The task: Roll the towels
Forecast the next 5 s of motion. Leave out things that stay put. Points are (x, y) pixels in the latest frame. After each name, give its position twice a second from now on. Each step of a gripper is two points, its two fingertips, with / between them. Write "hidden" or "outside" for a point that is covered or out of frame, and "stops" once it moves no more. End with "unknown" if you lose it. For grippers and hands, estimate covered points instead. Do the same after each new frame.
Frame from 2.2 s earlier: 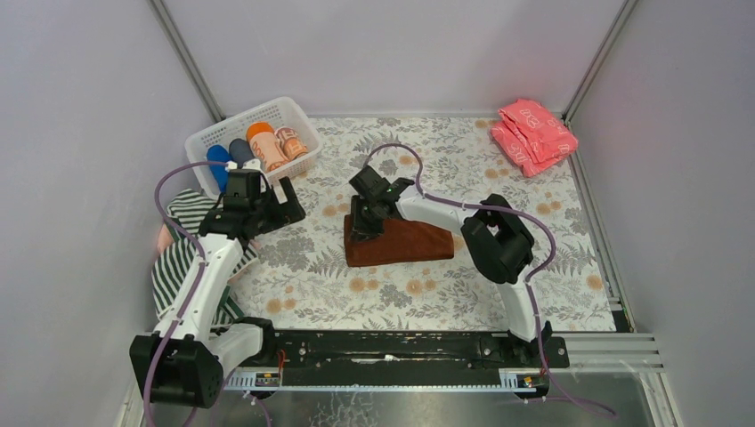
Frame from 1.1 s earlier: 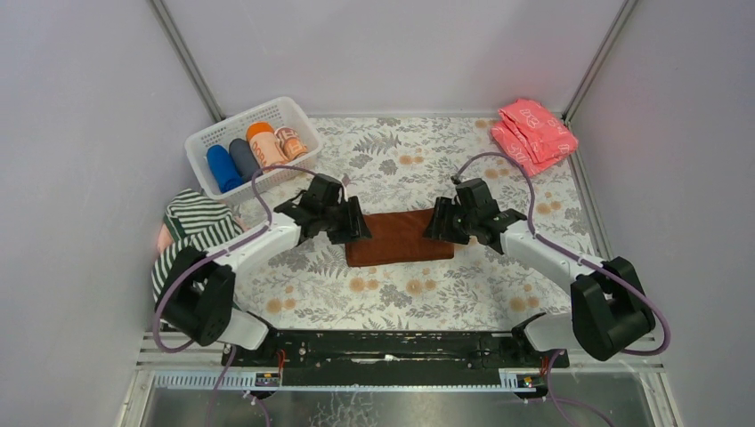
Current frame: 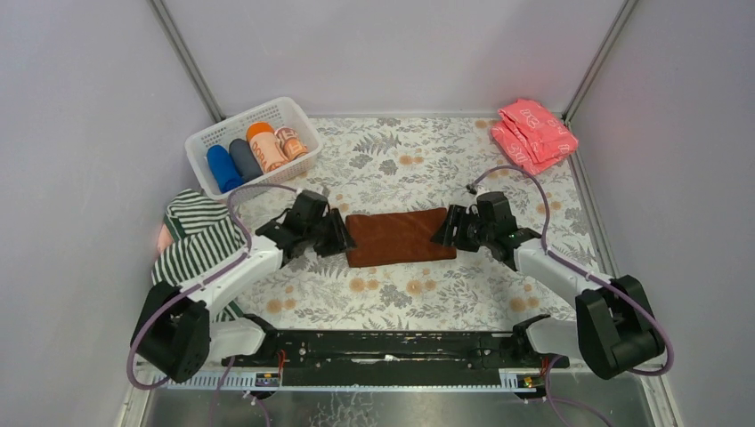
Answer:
brown towel: (399, 238) (398, 239) (398, 240) (398, 240) (397, 241) (396, 241) (395, 241) (387, 242) (375, 243) (378, 243) (381, 241)
robot's left gripper: (350, 249)/(357, 247) (363, 244)/(367, 243) (349, 264)/(354, 261) (358, 222)/(369, 216) (349, 228)/(355, 223) (345, 227)/(356, 219) (362, 239)/(372, 234) (344, 237)/(353, 233) (335, 210)/(354, 205) (327, 233)/(343, 228) (357, 214)/(371, 212)
robot's right gripper: (431, 238)/(448, 242) (430, 239)/(445, 244) (432, 243)/(446, 249) (421, 207)/(433, 214) (422, 203)/(430, 212) (433, 201)/(442, 210) (435, 234)/(446, 240) (411, 265)/(421, 268) (384, 267)/(400, 265) (416, 255)/(428, 252) (400, 280)/(410, 278)

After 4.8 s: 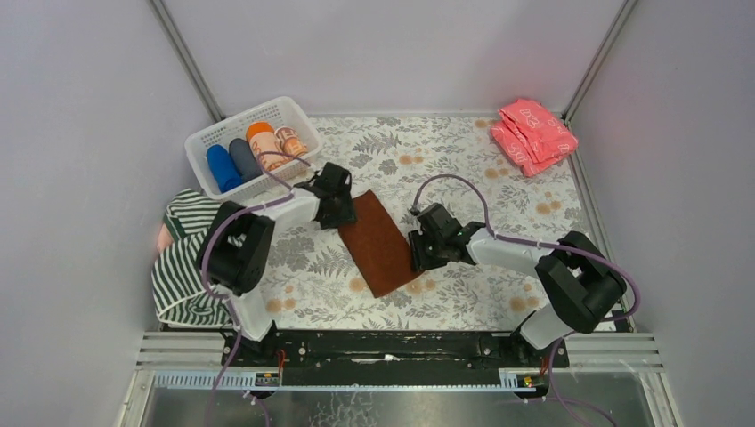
robot's left gripper: (339, 225)/(354, 222) (364, 203)/(383, 201) (344, 229)/(362, 226) (359, 264)/(367, 262) (356, 263)/(364, 262) (353, 261)/(362, 259) (353, 258)/(361, 256) (327, 257)/(343, 251) (323, 268)/(342, 257) (328, 277)/(344, 267) (337, 266)/(337, 266)
robot's right gripper: (411, 270)/(422, 268) (396, 277)/(412, 274) (393, 274)/(408, 265) (384, 285)/(394, 274) (382, 290)/(391, 277) (384, 292)/(393, 278) (385, 292)/(391, 280) (382, 286)/(382, 285) (370, 291)/(370, 291) stops

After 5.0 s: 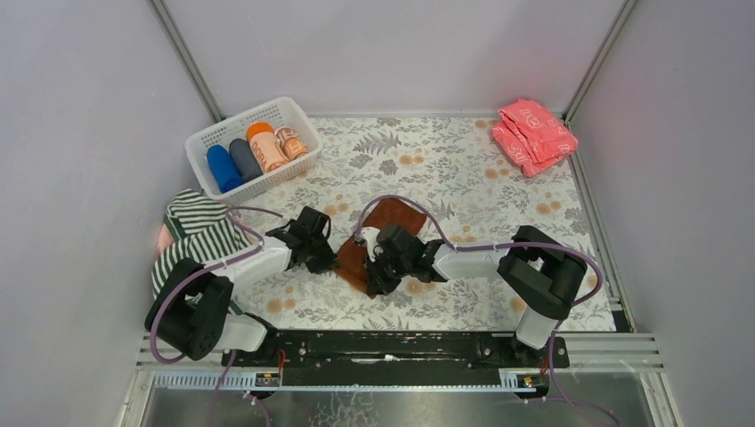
robot's left gripper: (337, 266)/(337, 266) (320, 263)/(337, 253) (317, 274)/(338, 259) (322, 285)/(339, 272) (332, 280)/(344, 270) (338, 272)/(349, 264) (340, 271)/(350, 262) (340, 271)/(350, 262) (340, 271)/(350, 263) (342, 269)/(349, 263) (327, 276)/(343, 263)
robot's right gripper: (369, 293)/(369, 293) (370, 292)/(370, 292) (372, 293)/(372, 292) (372, 292)/(373, 292) (372, 292)/(372, 292) (374, 276)/(380, 273) (360, 287)/(369, 279) (366, 287)/(374, 278) (366, 291)/(374, 280) (372, 285)/(374, 282) (364, 292)/(364, 292)

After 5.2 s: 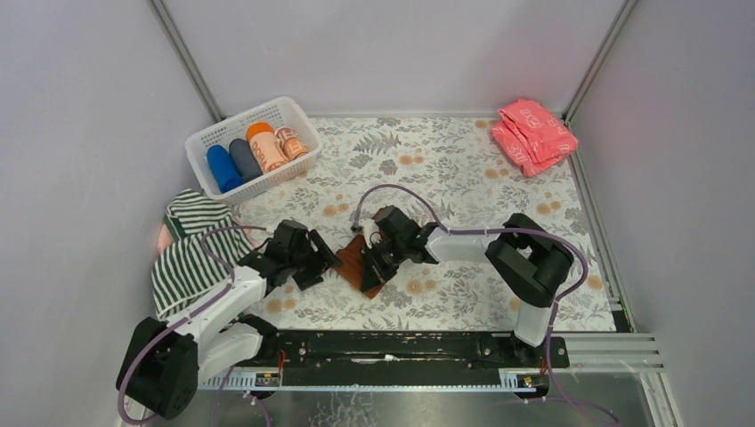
robot's left gripper: (324, 277)/(342, 264) (329, 276)/(345, 264) (339, 267)/(348, 260) (340, 266)/(349, 259) (340, 266)/(349, 259) (340, 266)/(350, 258) (330, 260)/(347, 246) (333, 269)/(351, 255) (340, 264)/(354, 253) stops
robot's right gripper: (363, 289)/(363, 289) (367, 288)/(367, 288) (368, 282)/(372, 283) (361, 285)/(373, 274) (366, 288)/(374, 275) (367, 289)/(369, 286) (369, 287)/(371, 285) (370, 284)/(371, 284) (372, 281)/(374, 281) (367, 272)/(377, 263) (366, 286)/(378, 270)

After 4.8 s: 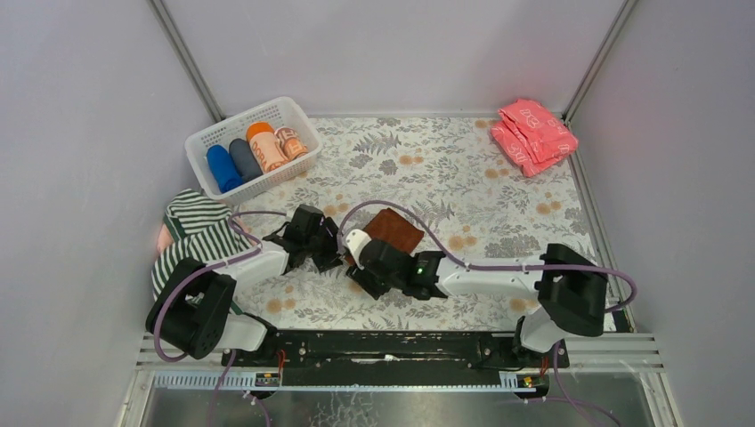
brown towel: (381, 249) (382, 248) (381, 247) (376, 251) (376, 252) (376, 251) (376, 250) (376, 250) (373, 252) (366, 255) (365, 257)
robot's left gripper: (343, 261)/(356, 251) (343, 261)/(356, 251) (334, 264)/(351, 250) (328, 265)/(347, 250) (335, 264)/(355, 249) (343, 259)/(355, 249) (345, 257)/(356, 249) (344, 257)/(356, 249) (341, 258)/(354, 249) (325, 254)/(346, 240) (327, 265)/(347, 251)

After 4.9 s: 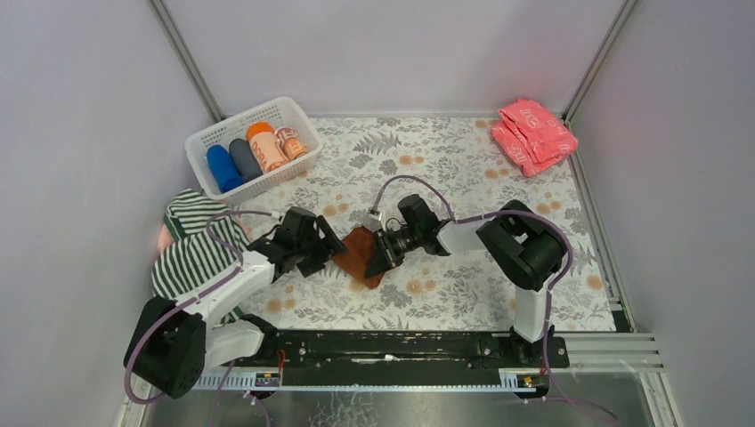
robot's right gripper: (366, 277)/(367, 276) (367, 274)/(369, 273) (368, 277)/(383, 263) (366, 285)/(378, 265) (370, 282)/(373, 276) (365, 282)/(368, 280) (367, 278)/(373, 276) (361, 275)/(377, 256) (366, 281)/(380, 260) (364, 275)/(372, 265) (357, 275)/(364, 271)

